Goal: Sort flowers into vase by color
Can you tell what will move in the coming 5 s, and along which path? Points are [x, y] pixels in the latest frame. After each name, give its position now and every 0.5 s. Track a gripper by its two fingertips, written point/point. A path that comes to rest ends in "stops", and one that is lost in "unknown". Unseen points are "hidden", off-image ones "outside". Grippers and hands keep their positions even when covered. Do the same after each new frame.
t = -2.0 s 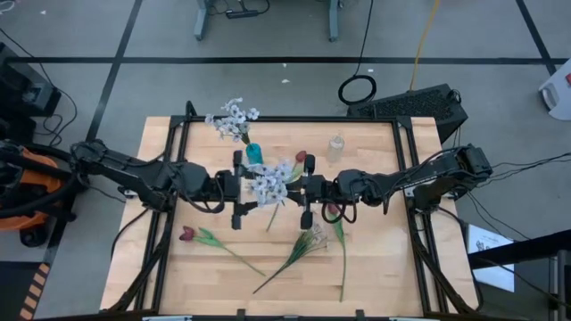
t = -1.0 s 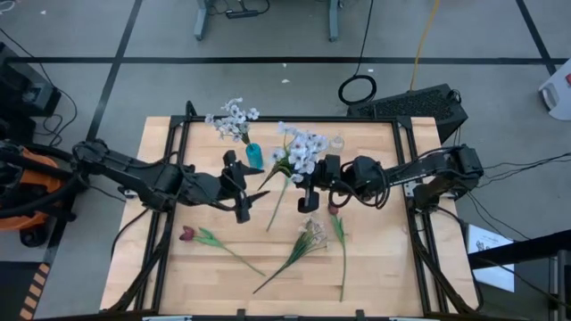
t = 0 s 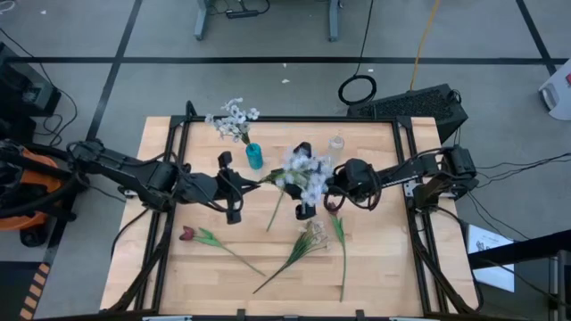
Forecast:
white flower bunch: [296, 177] [294, 179] [293, 173] [294, 172] [294, 173] [292, 170] [291, 161] [290, 146] [289, 131] [288, 121] [284, 119]
robot's left gripper: [260, 183]/[260, 184] [253, 187]/[254, 187] [254, 183]/[254, 184] [256, 182]/[256, 183] [255, 181]/[255, 182] [253, 180]/[253, 182] [247, 175]/[249, 191] [235, 169]/[240, 185] [238, 180]/[243, 195] [241, 186]/[245, 201] [241, 187]/[245, 201]
robot's right gripper: [272, 179]/[272, 170] [268, 192]/[267, 168] [274, 189]/[272, 163] [268, 186]/[266, 163] [266, 179]/[265, 168] [265, 173]/[265, 173] [266, 164]/[266, 163] [274, 141]/[274, 141] [271, 128]/[271, 128] [269, 120]/[269, 120] [264, 124]/[264, 124]

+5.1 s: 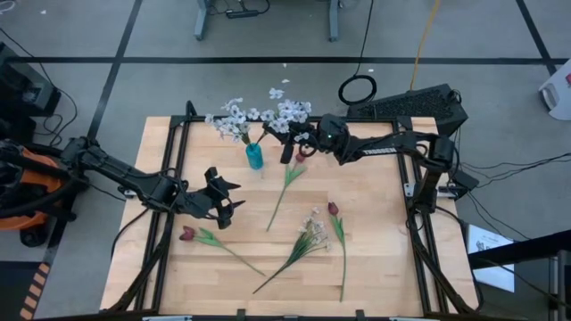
white flower bunch: [284, 119] [284, 119] [284, 119] [276, 119] [267, 119] [260, 116] [256, 112] [254, 111] [252, 111] [250, 113] [247, 117]
teal vase: [254, 156] [254, 156] [254, 156] [252, 155] [243, 153] stops
robot's right gripper: [263, 124]/[264, 124] [264, 124]/[264, 123] [264, 123]/[264, 123] [258, 126]/[258, 125] [251, 125]/[252, 125] [247, 122]/[247, 121] [245, 119]/[245, 119] [245, 118]/[245, 118] [243, 118]/[243, 118] [242, 122]/[242, 122] [241, 127]/[241, 127]

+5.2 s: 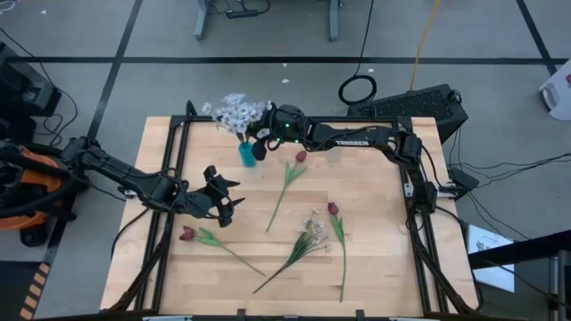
white flower bunch: [245, 119] [245, 119] [245, 119] [243, 123] [242, 127] [242, 130] stops
robot's left gripper: [240, 184]/[245, 198] [240, 184]/[245, 198] [240, 184]/[245, 198] [240, 184]/[245, 199] [240, 185]/[245, 199] [240, 185]/[245, 199] [240, 185]/[245, 199] [243, 189]/[247, 203] [258, 220]/[257, 236] [267, 254]/[266, 271] [278, 266]/[279, 283]
robot's right gripper: [241, 128]/[241, 128] [242, 129]/[242, 128] [244, 132]/[244, 130] [245, 136]/[249, 127] [251, 144]/[257, 127] [258, 142]/[265, 125] [290, 152]/[296, 135] [314, 174]/[323, 155] [314, 216]/[323, 194] [308, 244]/[313, 224] [306, 247]/[311, 231]

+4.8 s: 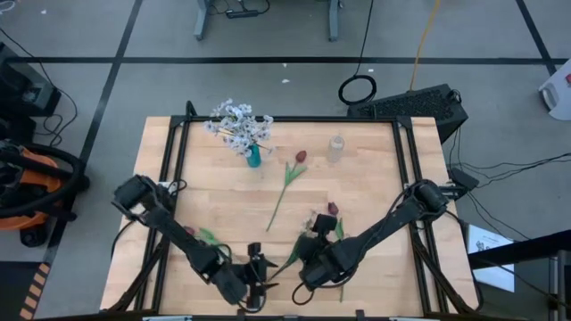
pinkish-white flower bunch with long leaves: [299, 250] [299, 250] [299, 250] [307, 262] [308, 261] [308, 258] [294, 247] [287, 211] [283, 207] [279, 202] [283, 214]
robot's left gripper: [278, 267]/[278, 284] [277, 264]/[280, 280] [278, 263]/[281, 277] [279, 269]/[280, 272] [280, 267]/[280, 268] [279, 270]/[279, 270] [260, 257]/[260, 258] [248, 231]/[248, 232] [239, 213]/[240, 214] [238, 213]/[238, 214] [250, 228]/[250, 229]
robot's right gripper: [306, 246]/[311, 229] [306, 249]/[310, 234] [303, 249]/[308, 234] [302, 249]/[307, 234] [302, 248]/[307, 233] [313, 255]/[318, 237] [338, 261]/[344, 243] [311, 287]/[314, 267] [268, 250]/[267, 230] [260, 226]/[260, 208] [274, 232]/[270, 212]

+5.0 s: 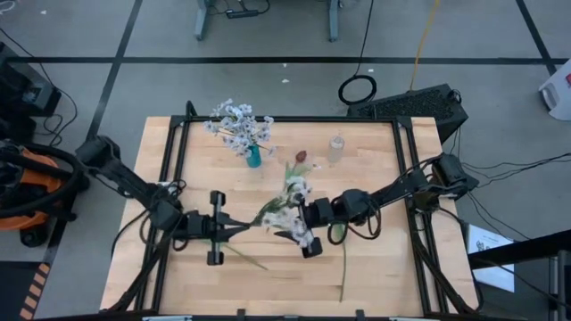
pinkish-white flower bunch with long leaves: [282, 214] [285, 215] [287, 217] [292, 217] [290, 214] [286, 211] [283, 211] [280, 212] [277, 214] [271, 211] [259, 212]
robot's left gripper: [249, 227]/[249, 228] [256, 232]/[256, 233] [256, 232]/[256, 233] [260, 230]/[260, 231] [261, 226]/[261, 231] [260, 217]/[262, 235] [247, 221]/[249, 240] [236, 222]/[237, 242] [232, 219]/[232, 238] [240, 205]/[242, 223] [258, 212]/[259, 232]
robot's right gripper: [275, 231]/[271, 211] [271, 239]/[266, 218] [269, 240]/[266, 212] [270, 236]/[267, 214] [266, 223]/[266, 222] [264, 222]/[264, 221] [263, 223]/[263, 223] [264, 225]/[264, 225] [267, 227]/[267, 227] [266, 225]/[266, 225] [260, 228]/[260, 228]

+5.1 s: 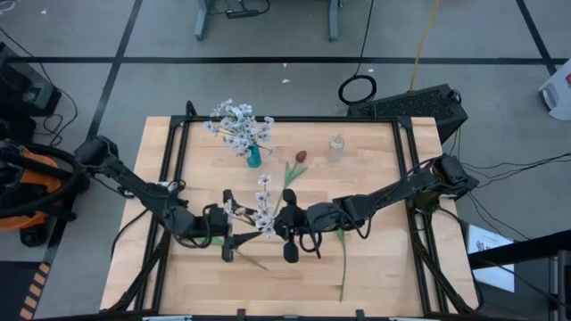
pinkish-white flower bunch with long leaves: [256, 212] [257, 212] [258, 213] [254, 210] [223, 196] [206, 186] [211, 181] [218, 172] [223, 159] [227, 146] [228, 139]
robot's left gripper: [261, 213]/[262, 233] [268, 212]/[269, 232] [270, 215]/[271, 223] [269, 221]/[269, 222] [245, 204]/[245, 205] [224, 177]/[224, 179] [233, 172]/[233, 173] [238, 174]/[238, 175] [238, 155]/[238, 156] [240, 153]/[240, 154] [241, 144]/[242, 145]
robot's right gripper: [260, 228]/[260, 228] [260, 226]/[260, 226] [261, 224]/[261, 224] [261, 223]/[262, 217] [266, 228]/[269, 212] [273, 198]/[278, 185] [271, 176]/[276, 164] [269, 166]/[273, 155] [260, 169]/[264, 158] stops

